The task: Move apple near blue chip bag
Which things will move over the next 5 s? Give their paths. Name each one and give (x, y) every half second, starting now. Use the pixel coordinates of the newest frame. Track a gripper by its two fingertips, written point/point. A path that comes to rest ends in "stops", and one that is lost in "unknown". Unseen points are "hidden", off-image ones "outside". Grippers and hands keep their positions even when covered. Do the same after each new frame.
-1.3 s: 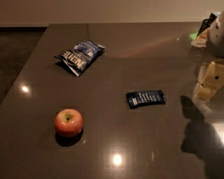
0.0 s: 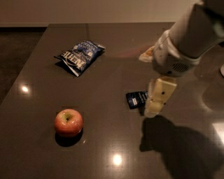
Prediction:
red apple: (69, 123) (69, 123) (69, 123) (69, 123) (69, 123) (69, 121) (69, 119) (72, 103) (75, 87) (76, 78) (77, 72)
robot gripper: (141, 59)/(150, 115) (120, 69)/(129, 127) (98, 80)/(107, 140) (79, 90)/(87, 153) (66, 96)/(74, 160) (64, 101)/(69, 147) (62, 106)/(63, 135) (66, 91)/(66, 117) (69, 76)/(68, 99) (71, 68)/(70, 89) (73, 63)/(72, 82)

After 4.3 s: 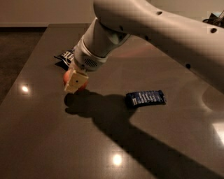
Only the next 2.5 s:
red apple: (76, 80) (77, 74) (80, 71) (85, 71) (87, 70) (88, 68)
robot gripper: (71, 70)/(69, 92) (73, 65)/(71, 85) (77, 63)/(75, 81) (81, 62)/(80, 80) (84, 62)/(83, 79) (86, 56)/(83, 83)

